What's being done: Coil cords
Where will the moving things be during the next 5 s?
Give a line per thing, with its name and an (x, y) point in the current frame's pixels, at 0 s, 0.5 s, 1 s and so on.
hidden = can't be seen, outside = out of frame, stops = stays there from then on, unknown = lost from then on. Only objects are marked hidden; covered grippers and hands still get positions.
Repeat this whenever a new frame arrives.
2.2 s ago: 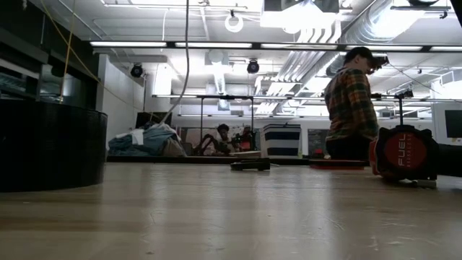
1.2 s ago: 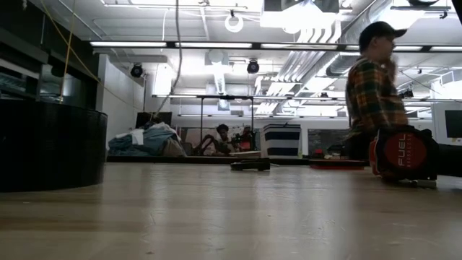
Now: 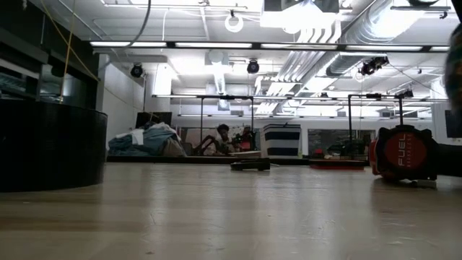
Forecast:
grey cord: (131, 42) (148, 48) (172, 55) (197, 59) (195, 55) (203, 43) (213, 42) (199, 45) (200, 44) (204, 43) (206, 43)

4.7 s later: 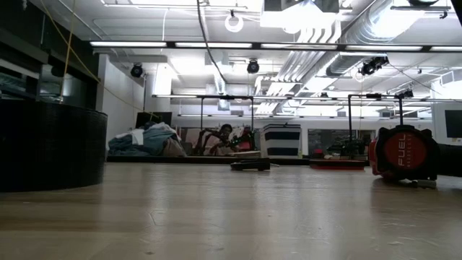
grey cord: (206, 43) (206, 43) (203, 43) (174, 28) (166, 24) (164, 21) (165, 18) (168, 13) (172, 5) (170, 10) (168, 18)

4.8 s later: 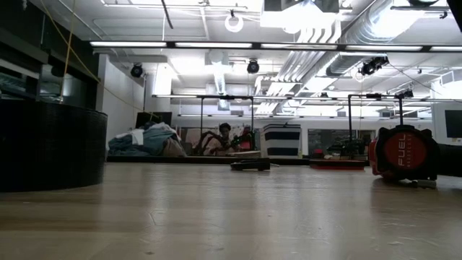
grey cord: (167, 14) (170, 22) (174, 28) (171, 9) (154, 18) (196, 6) (200, 3) hidden (214, 32) (203, 32) (202, 32)

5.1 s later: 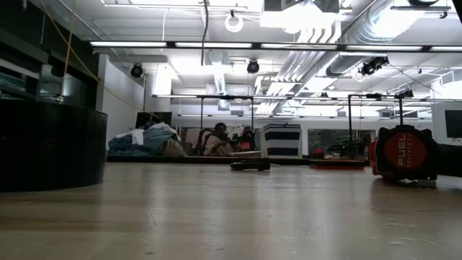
grey cord: (205, 32) (198, 32) (191, 28) (168, 16) (165, 14) (188, 18) (197, 19) (216, 17) (234, 17) (215, 12) (208, 8)

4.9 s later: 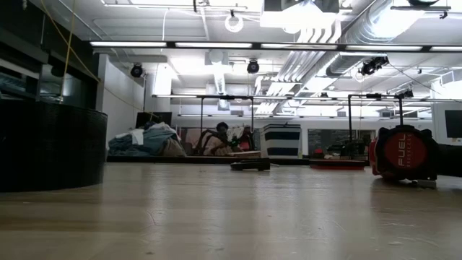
grey cord: (195, 6) (244, 15) hidden hidden hidden (228, 3) hidden hidden hidden hidden (188, 3)

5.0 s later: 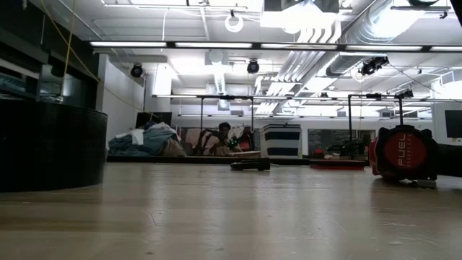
grey cord: (188, 3) hidden hidden hidden hidden (185, 20) (182, 44) (181, 37) (191, 35) (188, 33) (181, 31)

